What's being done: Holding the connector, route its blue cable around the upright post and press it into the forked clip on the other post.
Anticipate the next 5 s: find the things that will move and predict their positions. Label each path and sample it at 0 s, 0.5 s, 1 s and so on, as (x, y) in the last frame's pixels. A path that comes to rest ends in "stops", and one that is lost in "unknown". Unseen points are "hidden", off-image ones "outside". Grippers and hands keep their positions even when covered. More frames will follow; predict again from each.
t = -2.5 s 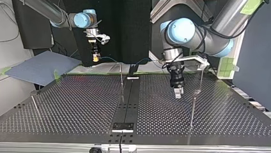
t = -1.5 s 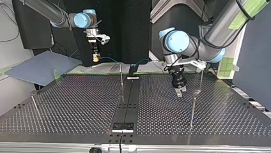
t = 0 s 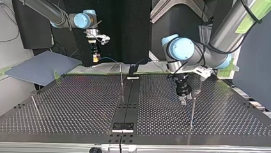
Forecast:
robot's left gripper: (187, 101) (186, 103) (188, 105) (185, 105) (182, 102) (176, 92) (175, 90) (170, 86) (169, 82) (168, 81) (167, 77)

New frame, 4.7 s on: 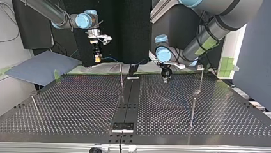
robot's left gripper: (168, 80) (167, 76) (166, 73) (163, 69) (157, 67) (150, 65) (146, 67) (143, 69) (145, 69) (144, 69) (141, 70)
robot's right gripper: (99, 59) (99, 59) (99, 59) (99, 60) (99, 60) (99, 60) (99, 60) (101, 60) (104, 59) (105, 59) (107, 59)

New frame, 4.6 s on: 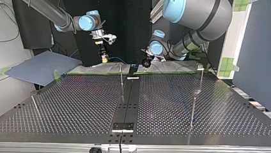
blue cable with connector: (158, 69) (158, 68) (158, 67) (158, 66) (157, 67) (157, 67) (156, 66) (156, 64) stops
robot's left gripper: (144, 69) (140, 70) (140, 70) (137, 68) (135, 67) (137, 68) (136, 68) (135, 64) (134, 63) stops
robot's right gripper: (106, 59) (107, 60) (108, 58) (108, 57) (108, 57) (108, 57) (109, 57) (108, 55) (108, 53) stops

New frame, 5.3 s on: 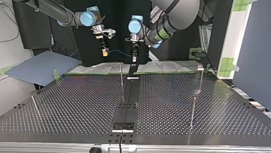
blue cable with connector: (156, 63) (157, 62) (156, 63) (156, 63) (155, 63) (155, 65) (155, 66) (154, 68) (153, 69) (153, 70) (153, 72)
robot's left gripper: (134, 61) (135, 59) (134, 60) (133, 62) (132, 63) (132, 63) (132, 64) (131, 65) (130, 65) stops
robot's right gripper: (106, 53) (107, 53) (107, 54) (106, 56) (103, 59) (101, 60) (100, 61) (99, 61) (98, 63) (97, 64) (97, 65)

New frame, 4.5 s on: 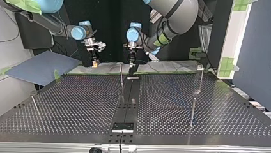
blue cable with connector: (153, 70) (153, 72) (152, 75) (151, 79) (151, 80) (152, 81) (152, 79) (152, 75) (152, 73) stops
robot's left gripper: (131, 66) (131, 67) (131, 67) (132, 74) (133, 76) (133, 75) (134, 73) (128, 70) (128, 64) stops
robot's right gripper: (97, 64) (97, 65) (97, 67) (96, 70) (95, 73) stops

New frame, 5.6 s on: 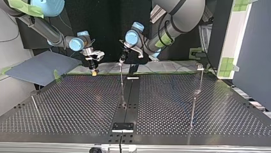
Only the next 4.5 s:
robot's left gripper: (120, 63) (121, 63) (122, 63) (123, 62) (126, 60) (127, 60) (129, 59) (133, 54) (138, 49) (146, 42)

